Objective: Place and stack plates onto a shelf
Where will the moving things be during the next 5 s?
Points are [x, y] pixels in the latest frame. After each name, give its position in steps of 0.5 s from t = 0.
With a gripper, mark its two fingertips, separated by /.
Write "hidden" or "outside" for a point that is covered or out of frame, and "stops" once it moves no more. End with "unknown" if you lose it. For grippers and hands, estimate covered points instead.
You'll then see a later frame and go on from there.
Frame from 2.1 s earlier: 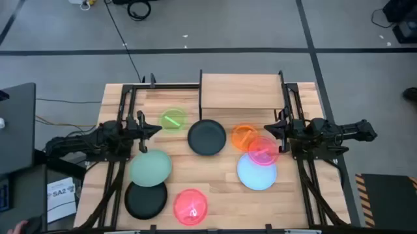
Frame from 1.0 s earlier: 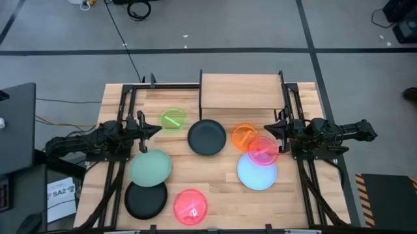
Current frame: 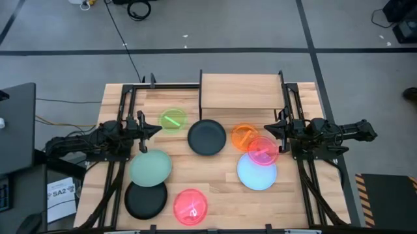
robot's right gripper: [264, 126]/[264, 126] [264, 127]/[264, 125] [264, 129]/[264, 122] [265, 121]/[267, 114] [270, 113]/[272, 106] [269, 110]/[273, 105] [262, 128]/[266, 123] [268, 132]/[274, 127] [268, 136]/[273, 131] [269, 139]/[273, 133] [268, 140]/[271, 134]

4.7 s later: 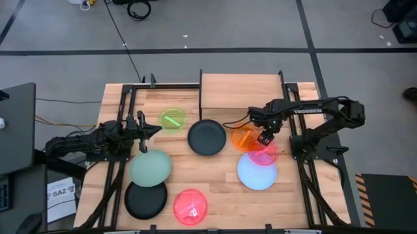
small translucent pink plate: [263, 151] [263, 151] [264, 151] [272, 153] [274, 154] [273, 155] [268, 154] [265, 154] [263, 154] [256, 149] [252, 134]
robot's right gripper: [268, 139]/[272, 133] [266, 140]/[270, 134] [267, 142]/[270, 136] [267, 143]/[269, 139] [267, 144]/[268, 140] [267, 143]/[268, 140] [267, 142]/[267, 141] [267, 142]/[267, 142] [269, 143]/[269, 143] [262, 136]/[262, 136] [258, 128]/[258, 128]

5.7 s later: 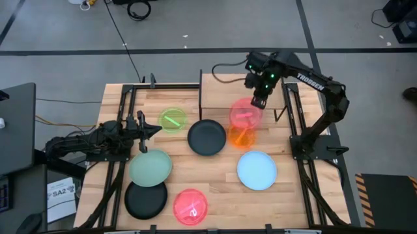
small translucent pink plate: [246, 114] [254, 97] [262, 88] [263, 87] [264, 88] [264, 91] stops
robot's left gripper: [162, 128]/[162, 128] [162, 128]/[162, 128] [162, 128]/[162, 128] [162, 128]/[162, 128] [162, 128]/[162, 128] [162, 128]/[162, 128] [162, 128]/[162, 128] [162, 127]/[162, 128] [162, 125]/[162, 127] [159, 122]/[160, 127] [153, 126]/[155, 130]
robot's right gripper: [256, 102]/[256, 102] [268, 86]/[268, 86] [277, 79]/[277, 79] [278, 80]/[278, 80] [276, 79]/[277, 78] [275, 77]/[276, 76] [273, 76]/[276, 74] [272, 76]/[276, 73] [271, 77]/[276, 74] [265, 80]/[269, 77] [250, 91]/[252, 87]

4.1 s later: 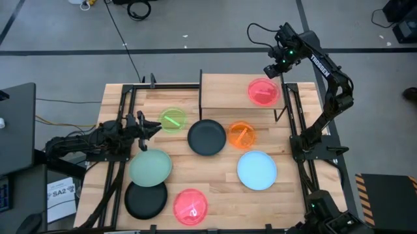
robot's left gripper: [162, 124]/[162, 127] [158, 123]/[160, 128] [151, 128]/[154, 132] [147, 139]/[150, 143] [143, 144]/[145, 149] [144, 146]/[146, 151] [146, 149]/[148, 153] [146, 151]/[147, 155] stops
robot's right gripper: [270, 77]/[275, 75] [262, 82]/[265, 79] [248, 94]/[250, 90] [239, 107]/[240, 101] [233, 117]/[233, 111] [230, 126]/[229, 120] [229, 133]/[228, 126] [229, 135]/[228, 128] stops

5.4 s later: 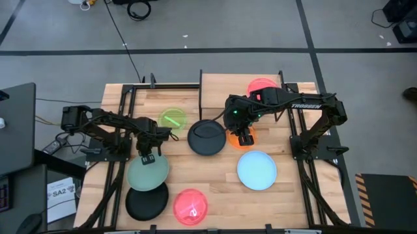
sage green plate: [148, 172] [153, 172] [160, 169] [175, 159] [183, 131] [190, 102] [197, 80] [201, 72] [203, 69] [206, 68] [209, 68]
black plate: [147, 200] [137, 211] [144, 207] stops
robot's left gripper: [144, 155]/[144, 156] [148, 153]/[148, 153] [155, 149]/[155, 149] [171, 138]/[171, 138] [181, 107]/[181, 107] [177, 83]/[177, 83] [180, 72]/[180, 72] [184, 64]/[184, 64] [185, 65]/[185, 65] stops
robot's right gripper: [232, 135]/[230, 128] [233, 135]/[231, 128] [236, 134]/[234, 127] [240, 130]/[239, 123] [235, 116]/[236, 109] [217, 89]/[220, 83] [212, 72]/[216, 66] [216, 66]/[220, 61] [221, 60]/[223, 57] [224, 57]/[224, 56] [228, 54]/[228, 54]

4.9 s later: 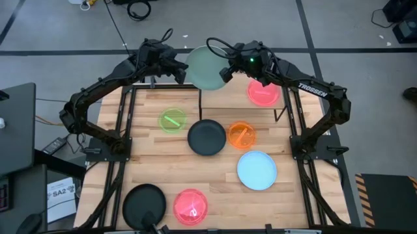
sage green plate: [208, 68] [215, 68] [222, 72] [225, 79] [225, 81] [225, 84] stops
robot's left gripper: [187, 65]/[188, 66] [185, 64]/[188, 67] [185, 64]/[188, 67] [185, 64]/[188, 67] [185, 64]/[188, 67] [185, 64]/[188, 67] [185, 64]/[188, 67] [185, 64]/[188, 67] [185, 66]/[188, 69] [181, 74]/[184, 77] [176, 96]/[179, 99]
robot's right gripper: [226, 55]/[227, 55] [232, 53]/[233, 52] [240, 57]/[241, 57] [240, 66]/[241, 66] [238, 71]/[238, 71] [239, 70]/[239, 70] [239, 71]/[240, 70] [238, 71]/[241, 69] [237, 72]/[241, 69] [238, 75]/[242, 72] [244, 96]/[248, 92]

